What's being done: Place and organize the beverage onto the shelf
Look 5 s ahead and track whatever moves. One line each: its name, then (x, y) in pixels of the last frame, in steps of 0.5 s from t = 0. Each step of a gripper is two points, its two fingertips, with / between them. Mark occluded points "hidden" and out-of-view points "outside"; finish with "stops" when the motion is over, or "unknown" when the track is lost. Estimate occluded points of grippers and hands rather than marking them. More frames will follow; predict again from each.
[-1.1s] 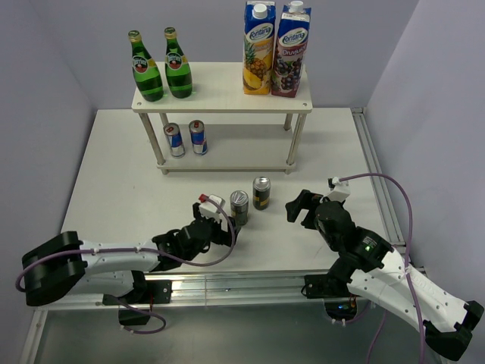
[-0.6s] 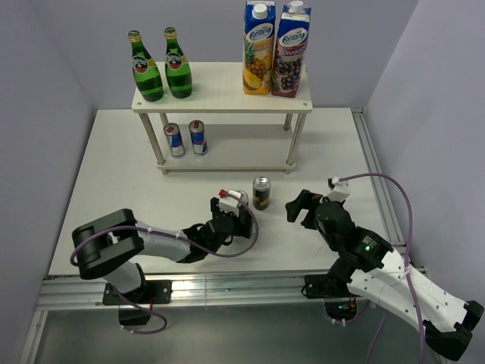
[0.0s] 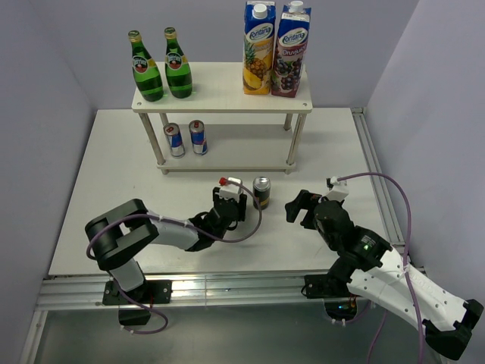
black and yellow can: (234, 199) (231, 162) (243, 138) stops
black and yellow can: (261, 193) (261, 193) (261, 193) (261, 193) (261, 193) (261, 193) (261, 193) (261, 193) (262, 190) (264, 188) (267, 176)
robot's left gripper: (229, 196)/(245, 200) (228, 164)/(244, 167) (239, 143)/(254, 145) (238, 136)/(253, 138) (235, 135)/(258, 138) (237, 150)/(263, 155) (216, 178)/(244, 182) (191, 196)/(218, 198) (185, 199)/(212, 200) (185, 202)/(212, 203) (177, 202)/(205, 202)
robot's right gripper: (286, 204)/(311, 209) (287, 203)/(311, 208) (287, 203)/(311, 208) (286, 203)/(311, 208) (286, 204)/(310, 208) (282, 205)/(306, 209) (257, 214)/(282, 213) (248, 203)/(273, 204) (249, 194)/(272, 196) (254, 189)/(270, 191) (259, 182)/(276, 184)

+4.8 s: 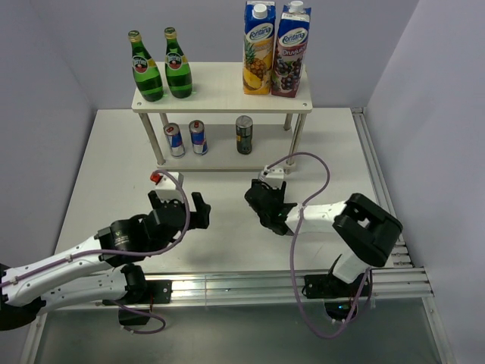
black and yellow can: (267, 187) (268, 158) (270, 141) stops
robot's left gripper: (181, 204)/(209, 205) (166, 203)/(195, 202) (156, 203)/(184, 201) (157, 203)/(185, 202) (157, 203)/(185, 202) (157, 204)/(185, 203) (158, 204)/(186, 203) (159, 204)/(187, 203) (161, 202)/(190, 203) (156, 199)/(185, 200) (157, 199)/(187, 200)
robot's right gripper: (258, 190)/(274, 191) (254, 161)/(272, 163) (259, 151)/(275, 154) (257, 144)/(273, 146) (260, 142)/(276, 145) (258, 137)/(281, 143) (263, 145)/(287, 152) (256, 159)/(281, 165) (262, 189)/(289, 189) (280, 199)/(305, 197) (281, 201)/(306, 199)

